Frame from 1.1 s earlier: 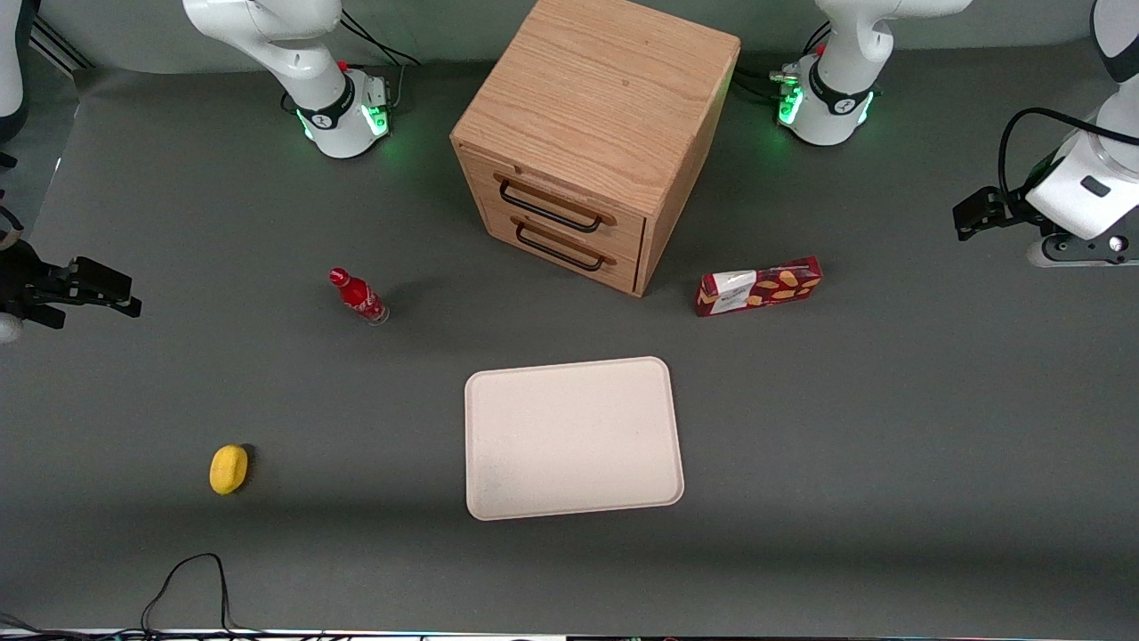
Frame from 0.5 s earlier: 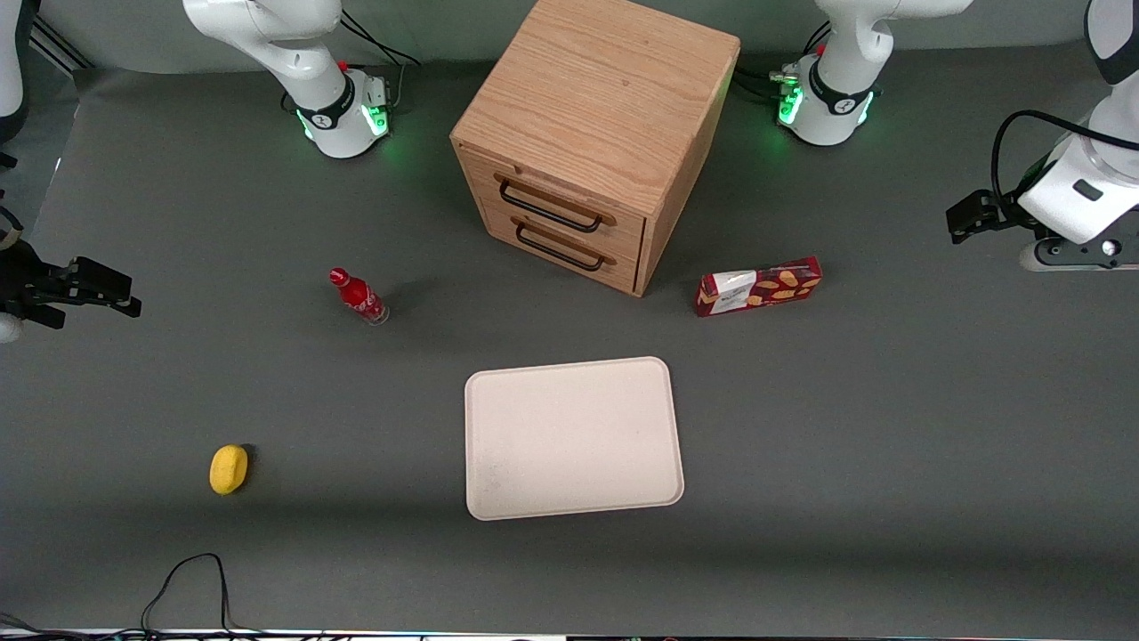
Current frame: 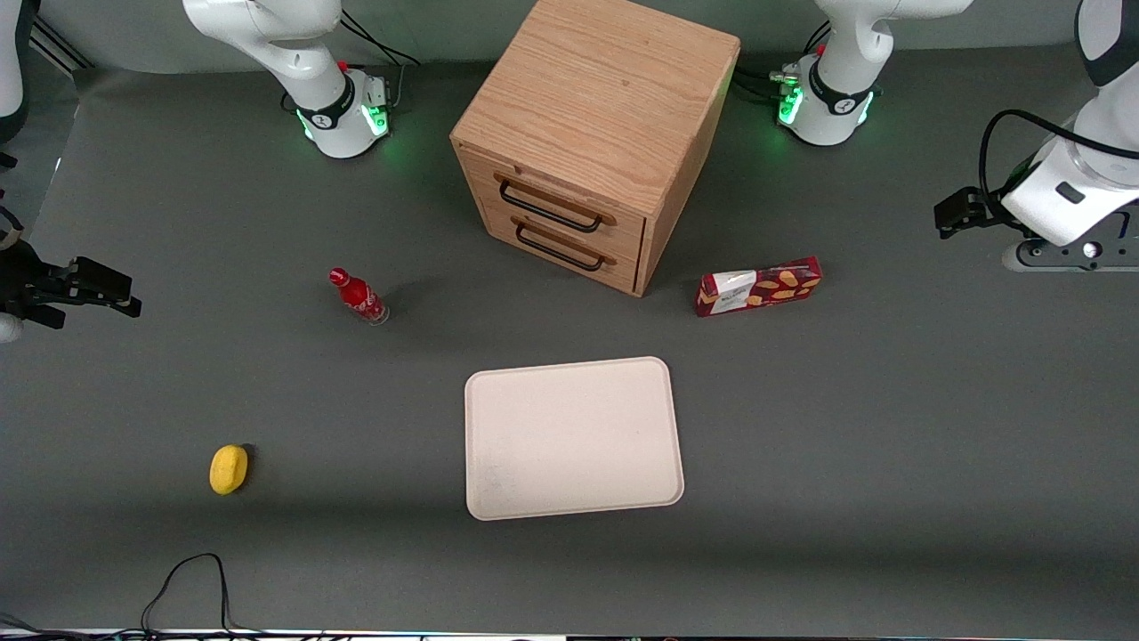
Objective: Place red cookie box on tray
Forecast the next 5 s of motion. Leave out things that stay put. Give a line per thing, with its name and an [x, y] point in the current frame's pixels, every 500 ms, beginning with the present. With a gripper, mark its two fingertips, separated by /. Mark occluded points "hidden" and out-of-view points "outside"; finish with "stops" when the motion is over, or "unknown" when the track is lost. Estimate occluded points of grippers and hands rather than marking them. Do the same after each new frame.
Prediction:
red cookie box: [758, 287] [758, 287] [758, 287] [758, 287] [758, 287] [758, 287] [758, 287] [760, 292] [766, 292] [843, 271] [910, 265]
gripper: [944, 232]/[1020, 231] [899, 188]/[968, 220] [873, 142]/[915, 202] [843, 179]/[874, 237] [789, 245]/[807, 294] [766, 254]/[780, 298] [753, 265]/[765, 305] [754, 285]/[758, 299] [758, 293]/[759, 294] [829, 266]/[830, 268] [929, 240]/[931, 242]

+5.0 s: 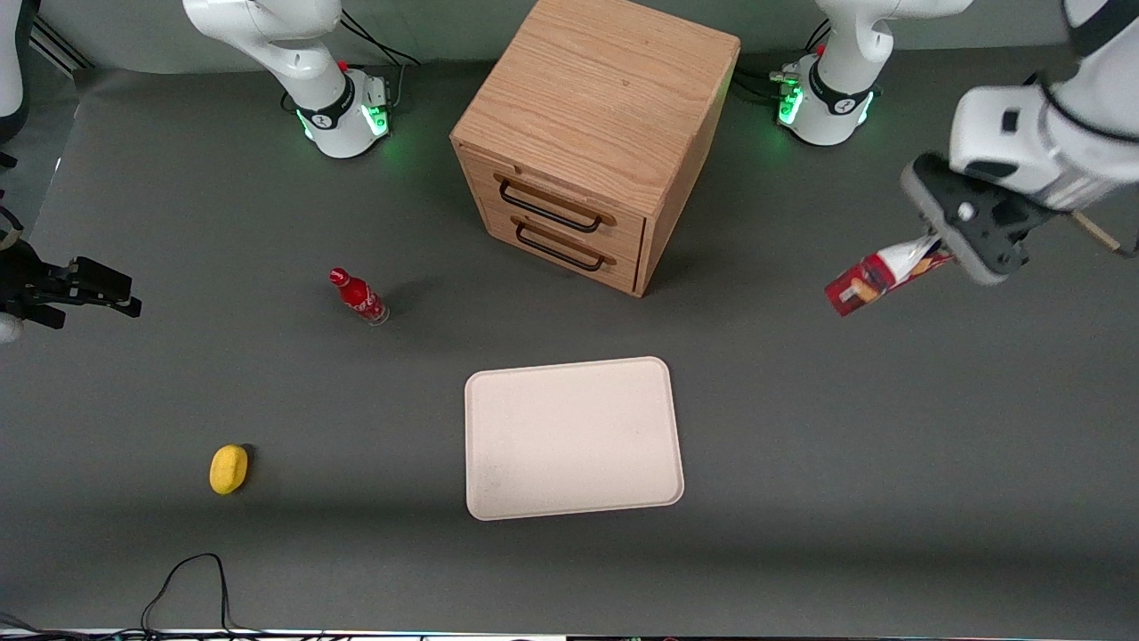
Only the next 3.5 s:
red cookie box: [915, 265] [756, 341] [648, 391] [658, 427] stops
gripper: [925, 245]/[927, 247] [756, 328]/[759, 329] [643, 395]/[645, 395] [653, 430]/[655, 430] [653, 428]/[655, 428] [649, 432]/[666, 429] [647, 430]/[697, 420] [751, 386]/[815, 379]

